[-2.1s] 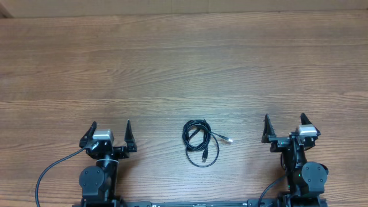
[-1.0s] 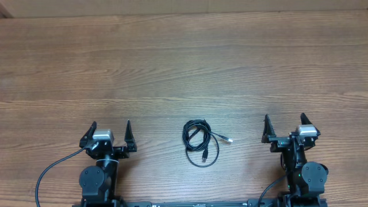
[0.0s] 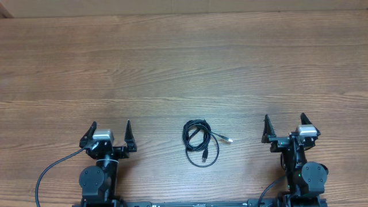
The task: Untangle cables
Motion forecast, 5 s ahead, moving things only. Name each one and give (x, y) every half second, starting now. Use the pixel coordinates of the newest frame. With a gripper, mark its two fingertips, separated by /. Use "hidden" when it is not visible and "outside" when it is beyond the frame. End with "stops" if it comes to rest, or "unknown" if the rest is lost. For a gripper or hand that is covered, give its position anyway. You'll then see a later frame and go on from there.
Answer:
robot's left gripper: (98, 122)/(129, 121) (98, 122)/(129, 121) (98, 122)/(129, 121) (100, 122)/(131, 121) (149, 127)/(168, 150) (166, 149)/(166, 154) (143, 123)/(124, 115) (115, 129)/(124, 105) (104, 146)/(129, 128) (113, 145)/(141, 132) (147, 147)/(177, 139)

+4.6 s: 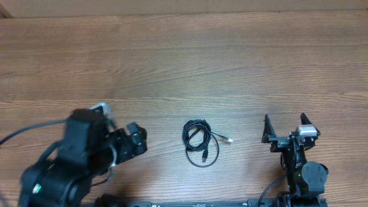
coiled black cable bundle: (200, 139) (200, 139) (200, 139) (200, 139) (200, 139) (200, 139) (195, 143) (184, 148) (187, 141) (189, 134) (191, 130)
robot's left gripper: (118, 144)/(147, 132) (155, 147)/(181, 141) (173, 138)/(194, 131) (178, 135)/(192, 130) (179, 134)/(194, 129) (184, 133)/(188, 132) (167, 148)/(172, 144) (171, 147)/(182, 135) (168, 136)/(188, 132) (166, 114)/(189, 122) (175, 109)/(188, 120)

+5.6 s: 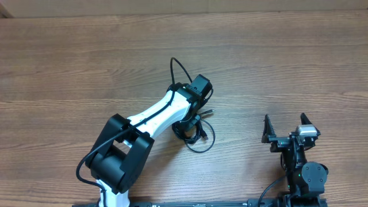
coiled black cable bundle: (192, 130) (192, 123) (193, 120) (193, 120) (193, 120) (193, 120) (194, 121) (191, 126) (182, 129) (173, 130) (167, 131)
robot's left gripper: (180, 120)/(180, 120) (177, 130)/(181, 128) (170, 134)/(192, 120) (141, 126)/(167, 114) (159, 137)/(180, 128) (174, 138)/(182, 133) (181, 135)/(181, 135) (178, 138)/(179, 138) (169, 138)/(169, 138) (148, 139)/(173, 131) (150, 159)/(161, 142)

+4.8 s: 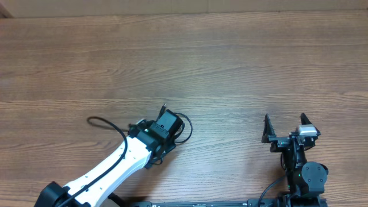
coiled black cable bundle: (167, 131) (167, 131) (167, 131) (167, 127) (167, 123) (168, 123) (168, 124) (184, 123) (205, 120) (219, 120) (215, 123)
robot's left gripper: (149, 157)/(164, 145) (149, 155)/(157, 138) (149, 151)/(153, 140) (153, 145)/(153, 144) (149, 128)/(150, 128) (151, 129)/(151, 129) (153, 133)/(154, 133) (163, 132)/(163, 132) (187, 127)/(187, 127) (210, 128)/(210, 127) (205, 123)/(205, 122)
robot's right gripper: (268, 116)/(300, 114) (268, 116)/(300, 114) (268, 116)/(301, 114) (268, 116)/(300, 114) (268, 116)/(300, 114) (257, 119)/(281, 115) (234, 154)/(234, 146) (233, 156)/(233, 150) (233, 150)/(233, 147) (224, 152)/(225, 151) (234, 146)/(234, 146)

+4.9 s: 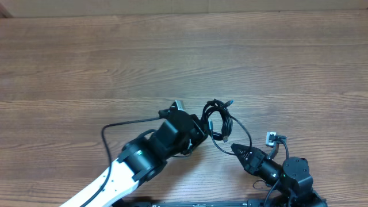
coiled black cable bundle: (221, 122) (186, 128) (159, 134) (161, 135) (161, 135) (159, 133) (163, 132) (173, 132) (180, 142) (176, 145) (170, 141)
robot's left gripper: (209, 125)/(209, 124) (169, 132)/(170, 132) (135, 142)/(135, 141) (146, 148)/(146, 147) (151, 148)/(152, 147) (145, 143)/(146, 143) (151, 146)/(152, 145) (162, 145)/(163, 145) (146, 145)/(156, 129) (146, 138)/(168, 131) (142, 141)/(166, 137)
robot's right gripper: (233, 147)/(233, 147) (224, 148)/(231, 144) (216, 139)/(227, 134) (185, 156)/(197, 155) (195, 153)/(200, 155) (191, 156)/(202, 158) (177, 156)/(188, 152) (180, 139)/(184, 138) (190, 152)/(190, 151) (184, 152)/(184, 152) (180, 149)/(180, 149)

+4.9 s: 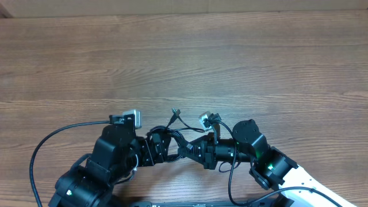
coiled black cable bundle: (170, 141) (171, 140) (173, 142) (175, 145) (175, 146) (181, 128) (178, 135) (170, 128) (172, 126) (175, 127) (177, 132)
robot's left gripper: (145, 140)/(169, 137) (140, 140)/(159, 133) (150, 142)/(169, 140) (166, 141)/(167, 141) (168, 141)/(169, 141) (172, 129)/(172, 129) (168, 135)/(168, 135) (159, 133)/(159, 132) (163, 132)/(164, 132) (168, 132)/(168, 131) (155, 141)/(170, 130)
robot's right gripper: (181, 149)/(181, 149) (182, 145)/(182, 145) (182, 154)/(182, 154) (184, 156)/(184, 156) (185, 162)/(185, 162) (197, 164)/(197, 164) (195, 159)/(200, 158) (184, 153)/(195, 156) (186, 132)/(191, 141) (188, 135)/(188, 135) (192, 149)/(192, 149)

